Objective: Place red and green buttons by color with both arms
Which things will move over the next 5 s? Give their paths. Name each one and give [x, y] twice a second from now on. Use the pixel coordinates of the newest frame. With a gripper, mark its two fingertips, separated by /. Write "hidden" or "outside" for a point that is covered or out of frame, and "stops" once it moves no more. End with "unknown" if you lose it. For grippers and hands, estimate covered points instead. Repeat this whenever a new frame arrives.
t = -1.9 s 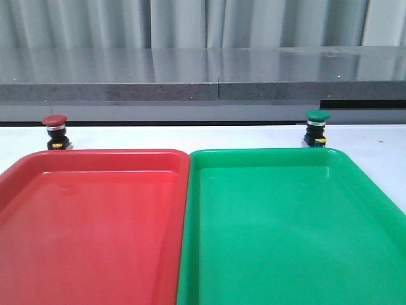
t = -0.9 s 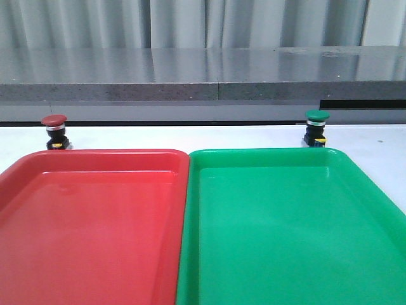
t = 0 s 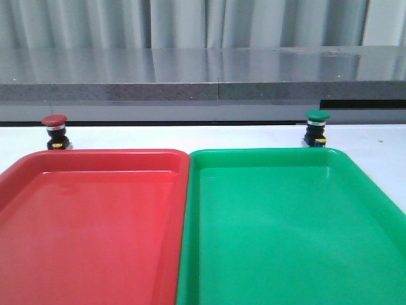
red push button: [57, 135] [57, 135] [57, 135] [57, 135] [57, 135] [57, 135] [57, 135] [57, 125] [56, 101] [56, 76] [76, 130]
robot's left gripper: outside outside outside/[18, 53] [44, 89]/[86, 84] [69, 132]/[106, 128] [73, 137]/[107, 133] [75, 136]/[105, 134] [78, 138]/[99, 136] [80, 132]/[98, 130] [76, 76]/[96, 72] [106, 136]/[127, 131]

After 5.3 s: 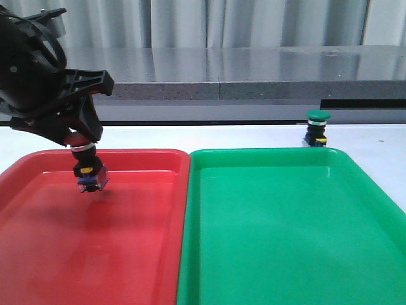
red push button: [88, 163] [87, 175] stops
robot's left gripper: [108, 159]/[129, 154] [107, 172]/[128, 167] [97, 177]/[138, 168] [59, 88]/[106, 76] outside outside outside outside outside outside outside

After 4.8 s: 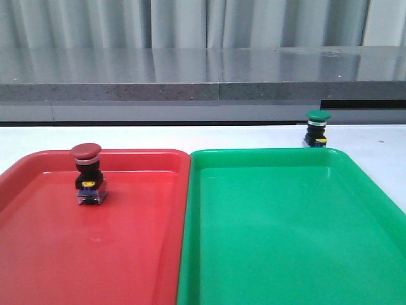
green push button: [316, 132] [316, 132] [316, 132] [316, 132] [316, 132] [316, 132] [316, 132] [316, 132] [316, 132] [316, 131] [320, 119]
robot's right gripper: outside outside outside outside outside outside outside [328, 58]/[370, 59] [305, 104]/[342, 104] [305, 127]/[332, 127] [310, 110]/[331, 111]

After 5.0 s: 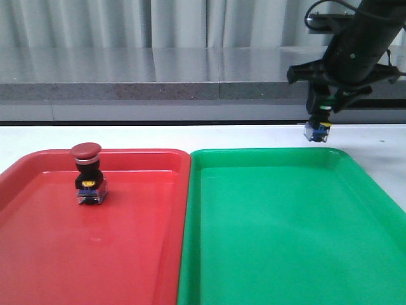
green push button: [320, 119] [308, 131] [297, 143] [285, 154] [277, 166] stops
robot's right gripper: [309, 111]/[331, 111] [294, 89]/[316, 89] [277, 130]/[303, 128] [271, 145]/[297, 143] [262, 162]/[288, 159] [252, 152]/[299, 147] [289, 29]/[343, 19] outside outside outside outside

